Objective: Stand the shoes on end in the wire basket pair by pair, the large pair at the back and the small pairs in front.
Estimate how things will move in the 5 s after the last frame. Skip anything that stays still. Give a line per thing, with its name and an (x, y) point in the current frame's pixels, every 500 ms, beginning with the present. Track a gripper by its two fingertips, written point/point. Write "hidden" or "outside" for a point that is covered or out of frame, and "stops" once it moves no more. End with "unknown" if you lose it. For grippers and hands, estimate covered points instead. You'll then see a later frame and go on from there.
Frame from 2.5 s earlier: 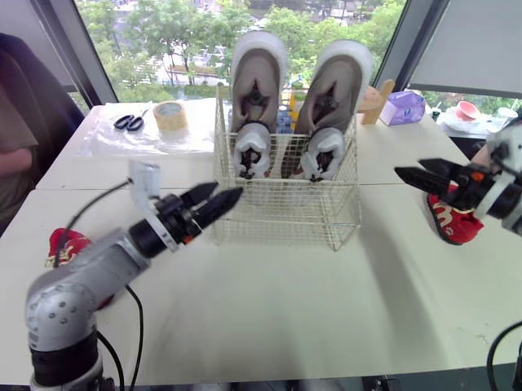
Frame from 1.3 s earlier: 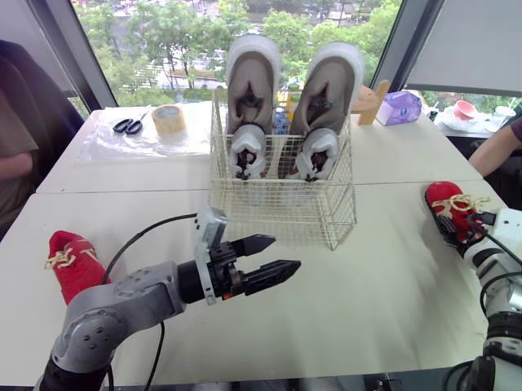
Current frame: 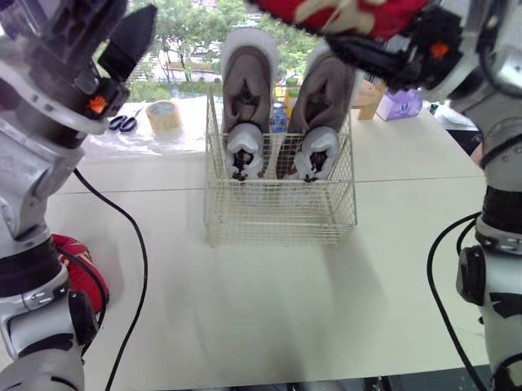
small red shoe: (338, 0) (270, 52) (255, 52) (235, 17) (245, 21) (259, 35) (282, 78) (320, 148) (321, 182) (313, 201) (318, 202)
left gripper: (135, 0)/(156, 6) (189, 36)/(186, 52) (200, 47)/(189, 65) (187, 16)/(185, 36) (200, 27)/(196, 46) (216, 54)/(204, 70) (225, 107)/(204, 115) (234, 184)/(205, 181) (234, 207)/(206, 200) (228, 204)/(201, 198) (198, 214)/(174, 210)
right gripper: (325, 38)/(343, 12) (291, 100)/(306, 65) (293, 118)/(312, 73) (297, 50)/(300, 52) (318, 1)/(303, 29) (332, 0)/(316, 22) (339, 45)/(332, 55) (350, 120)/(354, 108) (331, 167)/(334, 143) (318, 192)/(318, 151) (339, 172)/(331, 124)

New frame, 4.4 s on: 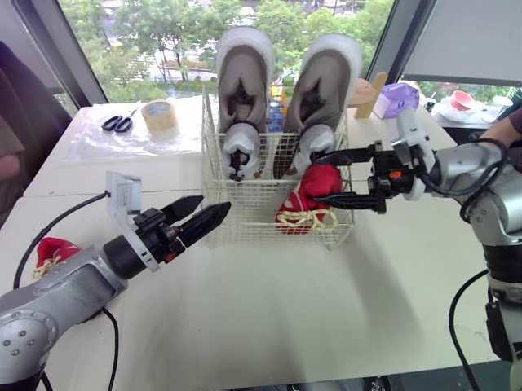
small red shoe: (312, 200) (318, 202) (318, 202) (318, 203) (321, 203) (321, 203) (319, 203) (323, 202) (321, 203) (316, 204) (316, 206)
small red shoe: (69, 279) (72, 279) (71, 279) (71, 280) (75, 273) (98, 229) (145, 153) (192, 134) (234, 162) (235, 185) (230, 196)
left gripper: (232, 203)/(204, 196) (214, 210)/(189, 205) (137, 229)/(112, 231) (61, 248)/(34, 257) (74, 251)/(50, 258) (97, 208)/(82, 209) (144, 121)/(130, 122) (191, 106)/(177, 112) (235, 140)/(218, 142) (237, 173)/(221, 173) (239, 192)/(206, 185)
right gripper: (312, 199)/(314, 160) (340, 165)/(334, 117) (336, 200)/(319, 149) (332, 234)/(303, 180) (328, 241)/(302, 184) (323, 236)/(302, 179) (319, 221)/(303, 169) (314, 211)/(299, 166) (313, 221)/(299, 178) (313, 229)/(301, 187) (311, 235)/(304, 193)

